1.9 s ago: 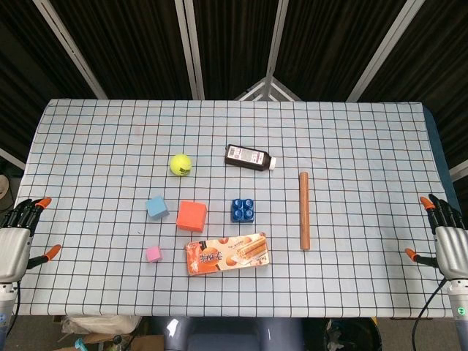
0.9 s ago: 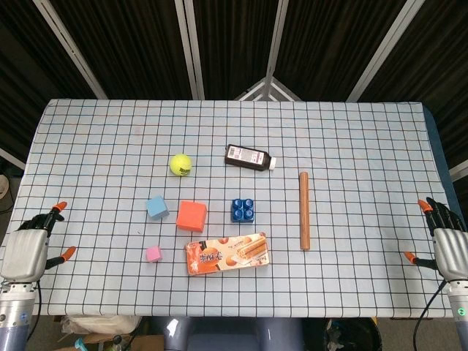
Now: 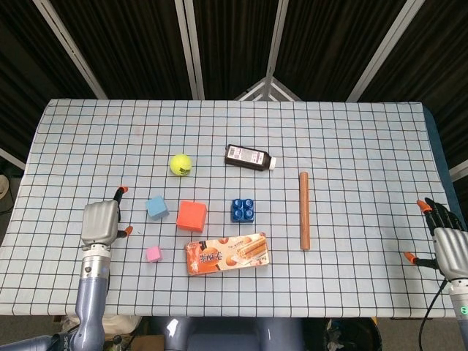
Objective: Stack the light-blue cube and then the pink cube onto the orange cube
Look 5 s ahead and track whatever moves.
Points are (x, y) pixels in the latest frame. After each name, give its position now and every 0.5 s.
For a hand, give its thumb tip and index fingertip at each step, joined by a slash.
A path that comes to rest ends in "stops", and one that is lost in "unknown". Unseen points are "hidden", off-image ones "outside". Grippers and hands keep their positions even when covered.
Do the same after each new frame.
left robot hand: (132, 227)/(127, 189) (147, 222)/(143, 189) (150, 219)/(143, 189) (159, 219)/(151, 189) (154, 215)/(147, 186) (147, 215)/(143, 184) (150, 225)/(151, 192) (150, 220)/(150, 190) (149, 215)/(150, 191) stops

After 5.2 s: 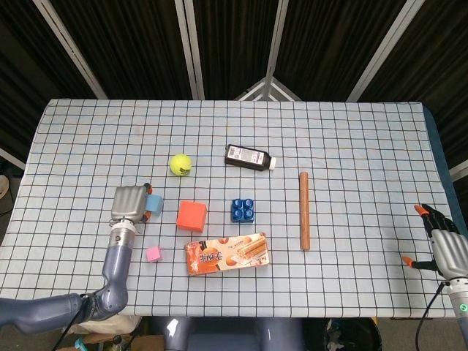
light-blue cube: (152, 205) (155, 205) (160, 203) (168, 203) (177, 206) (184, 209) (188, 210) stops
left robot hand: (149, 212)/(150, 193) (151, 212)/(153, 194) (155, 210)/(157, 191) (164, 211)/(166, 191) (172, 215)/(175, 194) (179, 219)/(182, 197) (183, 220)/(188, 198) stops
right robot hand: (402, 257)/(415, 205) (404, 257)/(416, 205) (405, 257)/(418, 205) (409, 256)/(424, 204) (413, 256)/(430, 204) (416, 255)/(434, 203) stops

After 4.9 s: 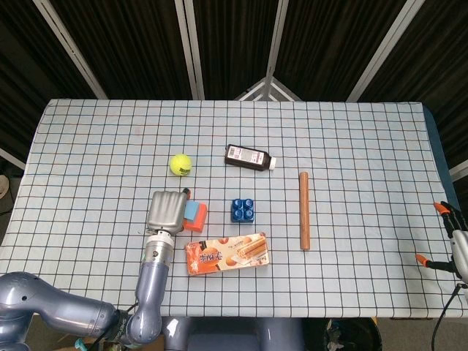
left robot hand: (184, 222)/(188, 200) (185, 222)/(189, 200) (186, 222)/(189, 199) (186, 221)/(190, 197) (186, 223)/(190, 198) (186, 224)/(190, 198) (186, 225)/(190, 199) (185, 226)/(190, 198) (174, 231)/(178, 200) (151, 240)/(153, 209) (145, 257)/(147, 225)

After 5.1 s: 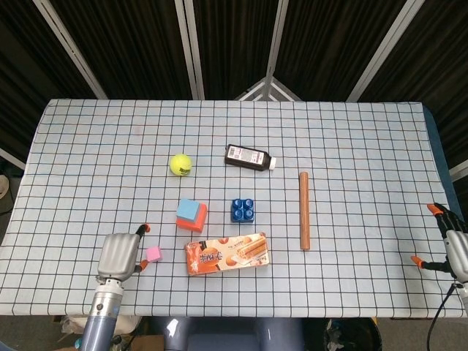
left robot hand: (146, 261)/(148, 230) (155, 271)/(158, 241) (153, 269)/(155, 240) (151, 265)/(153, 235) (150, 262)/(152, 233) (146, 261)/(147, 232) (146, 262)/(147, 234) (150, 265)/(152, 239) (151, 263)/(152, 240) (151, 260)/(151, 241) (152, 260)/(152, 243)

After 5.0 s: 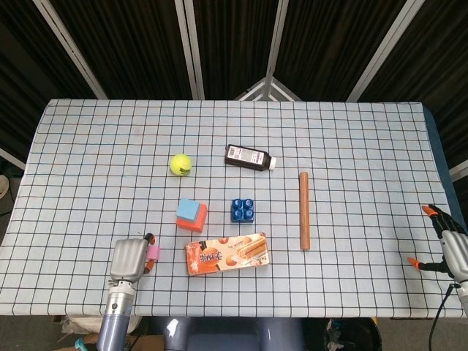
pink cube: (153, 252) (153, 253) (151, 250) (148, 235) (161, 206) (175, 199) (182, 202) (185, 204) stops
left robot hand: (152, 260)/(152, 243) (152, 260)/(152, 245) (150, 257)/(150, 243) (146, 243)/(146, 227) (160, 214)/(161, 197) (173, 207)/(176, 190) (180, 210)/(184, 193) (184, 211)/(188, 195) (183, 212)/(187, 196) (184, 212)/(188, 196) (184, 214)/(189, 192)

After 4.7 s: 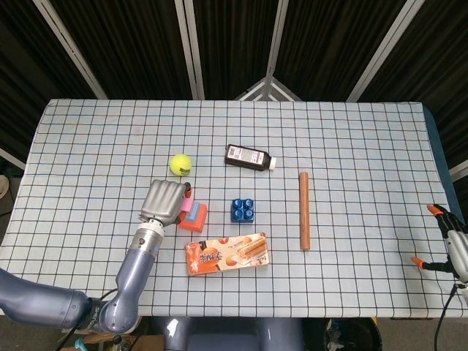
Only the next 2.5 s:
left robot hand: (184, 213)/(188, 197) (183, 215)/(190, 189) (169, 217)/(177, 183) (123, 227)/(127, 189) (79, 243)/(80, 205) (69, 247)/(67, 211)

